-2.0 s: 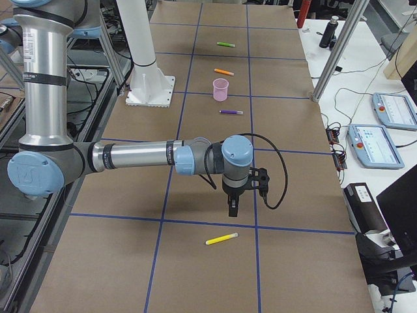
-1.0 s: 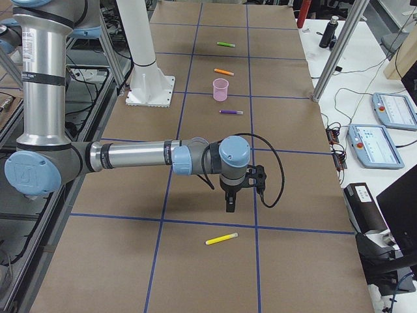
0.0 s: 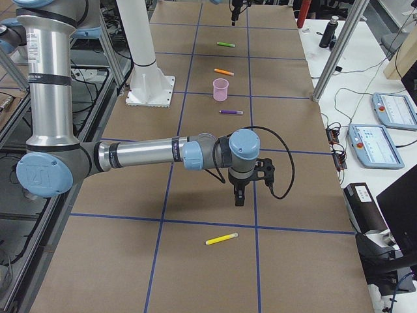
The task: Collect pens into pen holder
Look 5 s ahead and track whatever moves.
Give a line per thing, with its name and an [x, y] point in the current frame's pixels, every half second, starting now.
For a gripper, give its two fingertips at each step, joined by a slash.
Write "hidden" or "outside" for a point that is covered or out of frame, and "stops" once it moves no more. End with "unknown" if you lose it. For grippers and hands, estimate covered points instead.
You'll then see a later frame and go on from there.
robot's left gripper: [235, 23]/[232, 28] [234, 34]/[231, 39] [234, 40]/[231, 46] [234, 43]/[231, 48] [233, 45]/[231, 49] [233, 46]/[231, 49] [232, 46]/[231, 50] [232, 47]/[231, 50] [232, 48]/[230, 50] [231, 48]/[231, 50] [235, 45]/[234, 46]

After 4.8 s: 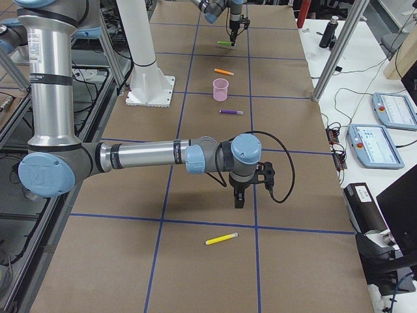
green pen: [227, 43] [231, 40] [236, 37] [239, 35] [239, 36] [240, 36] [240, 36] [241, 36] [243, 36] [245, 37] [246, 37]
robot's left gripper: [232, 47]/[231, 48] [241, 40]/[240, 41] [244, 38]/[244, 39] [245, 38]/[245, 39] [246, 39]/[245, 40] [246, 39]/[245, 40] [246, 39]/[246, 40] [249, 39]/[249, 40] [253, 39]/[252, 40] stops
robot's right gripper: [237, 181]/[238, 204] [232, 197]/[233, 220] [230, 218]/[235, 240] [229, 223]/[236, 243] [227, 225]/[233, 245] [225, 226]/[230, 244] [225, 229]/[229, 242] [226, 231]/[229, 241] [226, 231]/[229, 241] [226, 232]/[228, 240] [226, 234]/[228, 238]

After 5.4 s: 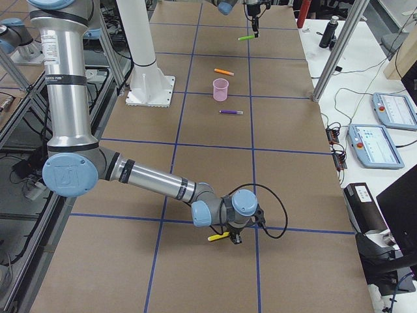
green pen: [248, 38] [243, 49] [238, 60] [234, 69] [229, 77] [224, 85] [222, 88] [222, 88] [222, 88] [222, 88] hidden
yellow pen: [223, 235] [233, 226] [242, 216] [248, 208] [252, 200] [256, 193] [260, 173] [262, 147] [264, 121] [256, 106] [255, 95]
robot's left gripper: [255, 40]/[255, 40] [258, 43]/[258, 44] [249, 54]/[249, 55] [239, 67]/[238, 68] [235, 75]/[234, 76] [233, 77]/[232, 79] [233, 71]/[229, 75] [240, 65]/[237, 70] [237, 62]/[235, 66] [233, 62]/[230, 69] [232, 66]/[229, 72]
robot's right gripper: [229, 232]/[230, 236] [238, 222]/[239, 226] [248, 211]/[249, 215] [256, 201]/[258, 205] [260, 193]/[262, 197] [262, 187]/[264, 191] [269, 164]/[271, 168] [270, 132]/[271, 135] [268, 115]/[270, 118] [260, 101]/[262, 104] [258, 90]/[260, 93]

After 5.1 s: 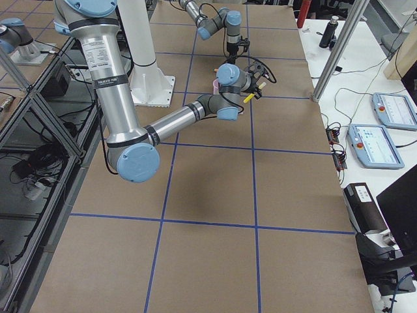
yellow pen: [255, 93] [252, 89] [248, 86] [246, 84] [244, 81] [243, 79] stops
robot's left gripper: [232, 67]/[229, 73] [231, 70]/[228, 76] [229, 72]/[226, 78] [229, 73]/[227, 78] stops
robot's right gripper: [258, 88]/[260, 91] [254, 84]/[255, 87] [251, 82]/[253, 84] [250, 79]/[252, 82] [247, 78]/[249, 80] [245, 75]/[247, 77] stops

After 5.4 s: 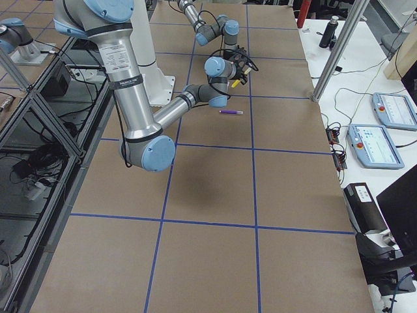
yellow pen: [242, 78] [240, 75] [238, 70] [232, 71] [227, 77] [222, 88] [222, 89] hidden hidden hidden hidden
orange pen: hidden hidden hidden [242, 53] [242, 53] [243, 52] [248, 44] [248, 38] [244, 37] [238, 44] [232, 52]
robot's left gripper: [226, 76]/[225, 78] [230, 72]/[229, 73] [239, 63]/[239, 64] [245, 57]/[245, 58] [246, 56]/[245, 57] [247, 55]/[247, 56] [253, 47]/[252, 48] [253, 40]/[253, 41] [252, 36]/[252, 36] [247, 41]/[246, 41] [228, 61]/[228, 61]
robot's right gripper: [244, 73]/[246, 76] [244, 71]/[246, 74] [241, 65]/[242, 68] [234, 64]/[236, 67] [231, 70]/[232, 73] [226, 69]/[232, 76] [229, 75]/[236, 86] [238, 90]/[240, 103] [239, 101]/[237, 114] [239, 103]/[237, 115] [237, 106]/[235, 118]

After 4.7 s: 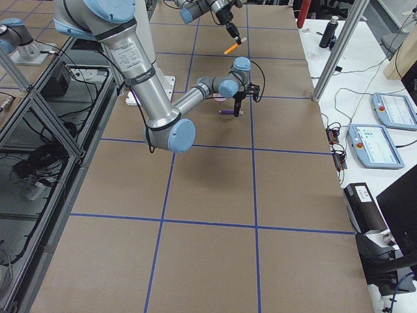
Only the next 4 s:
orange pen: [235, 46] [230, 54] [224, 62] hidden hidden hidden hidden hidden hidden
robot's left gripper: [241, 46]/[240, 46] [227, 65]/[226, 65] [227, 65]/[226, 65] [231, 68]/[229, 68] [234, 69]/[233, 69] [237, 72]/[236, 73] [236, 76]/[235, 76] [233, 78]/[232, 78] [233, 78]/[229, 79]

